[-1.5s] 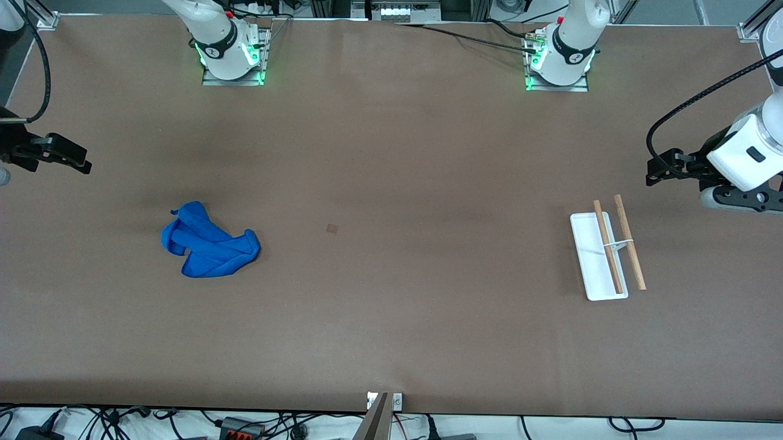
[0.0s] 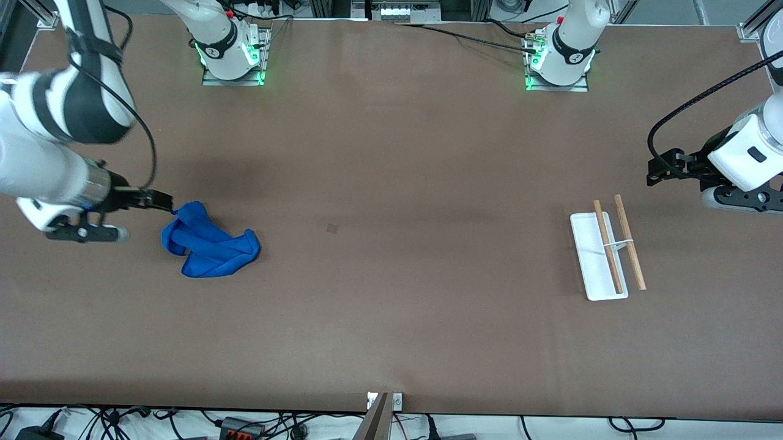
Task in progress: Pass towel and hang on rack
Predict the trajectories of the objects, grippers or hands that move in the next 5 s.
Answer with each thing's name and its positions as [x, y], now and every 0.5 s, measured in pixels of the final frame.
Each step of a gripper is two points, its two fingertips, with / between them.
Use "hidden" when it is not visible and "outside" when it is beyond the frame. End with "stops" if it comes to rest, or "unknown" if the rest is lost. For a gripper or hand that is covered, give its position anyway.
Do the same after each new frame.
blue towel: [209, 243] [209, 243] [209, 243] [210, 243] [212, 244] [214, 244] [262, 245] [346, 246] [386, 226] [425, 207] [448, 196]
robot's left gripper: [649, 182]/[698, 187] [649, 182]/[698, 187] [649, 182]/[698, 187] [649, 182]/[698, 187] [649, 182]/[698, 187] [649, 182]/[698, 187] [649, 182]/[697, 188] [649, 183]/[697, 188] [638, 185]/[684, 193] [617, 208]/[645, 239] [575, 220]/[589, 256]
robot's right gripper: [132, 207]/[171, 208] [201, 223]/[234, 223] [219, 232]/[245, 233] [231, 237]/[256, 238] [239, 237]/[252, 238] [250, 241]/[250, 241] [243, 238]/[244, 238] [312, 205]/[313, 205] [399, 168]/[400, 168] [436, 155]/[437, 154] [449, 152]/[449, 152]

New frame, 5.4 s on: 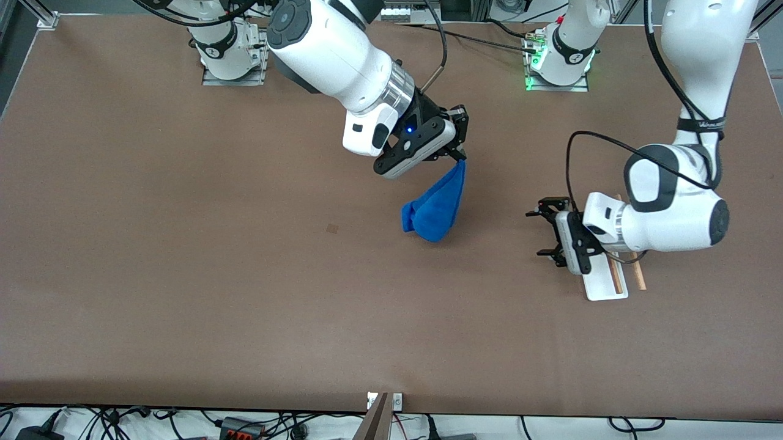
blue towel: [436, 207] [452, 203] [448, 206] [445, 204] [442, 205] [449, 207] [500, 227] [544, 237] [581, 243] [608, 248] [614, 251]
robot's left gripper: [527, 216]/[537, 251] [495, 204]/[504, 239] [476, 195]/[483, 231] [454, 199]/[459, 227] [449, 212]/[449, 214] [453, 212]/[453, 213] [492, 213]/[493, 215] [543, 206]/[544, 207] [580, 214]/[581, 215] [616, 222]/[617, 223] [630, 231]/[631, 232]
robot's right gripper: [461, 158]/[462, 158] [464, 160]/[464, 160] [464, 160]/[464, 160] [464, 160]/[464, 160] [464, 160]/[464, 160] [459, 165]/[465, 161] [381, 206]/[417, 191] [258, 241]/[301, 238] [169, 248]/[214, 253] [79, 238]/[126, 243] [12, 208]/[64, 214]

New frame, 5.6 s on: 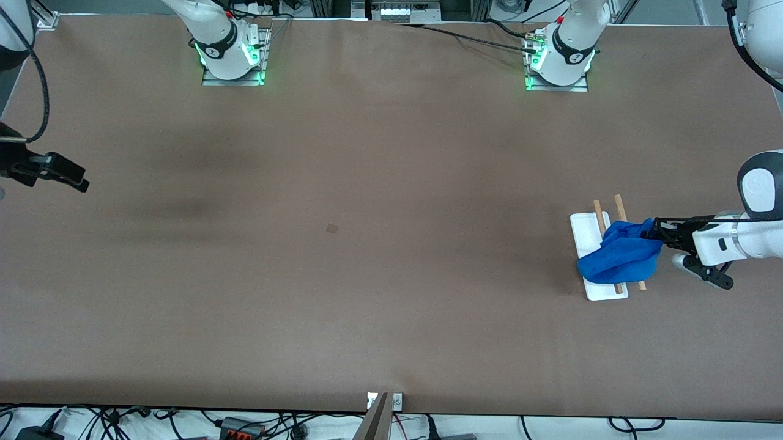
robot's left gripper: [641, 236]/[642, 237] [640, 239]/[641, 240] [642, 244]/[643, 245] [639, 244]/[640, 245] [636, 239]/[652, 250] [641, 234]/[666, 250] [650, 227]/[676, 244] [666, 219]/[691, 236] [689, 207]/[719, 227] [662, 197]/[696, 212] [646, 192]/[686, 200]
robot's right gripper: [35, 182]/[84, 188] [42, 171]/[90, 175] stops

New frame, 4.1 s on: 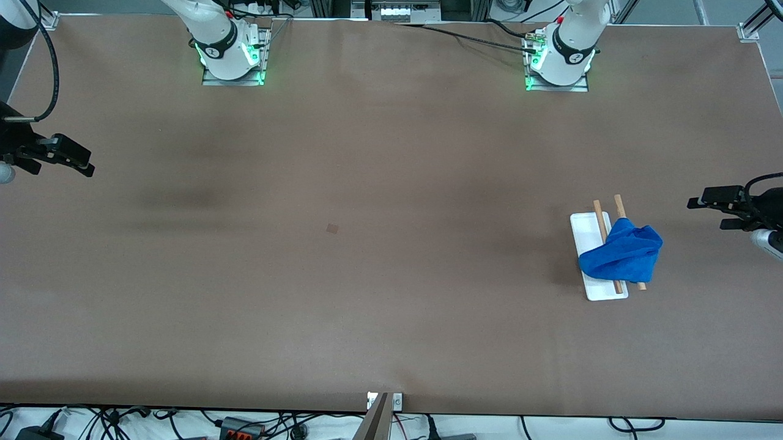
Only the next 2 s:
robot's left gripper: [688, 204]/[718, 223] [659, 196]/[695, 210] [645, 192]/[686, 200] [641, 193]/[689, 198] [640, 178]/[689, 180]

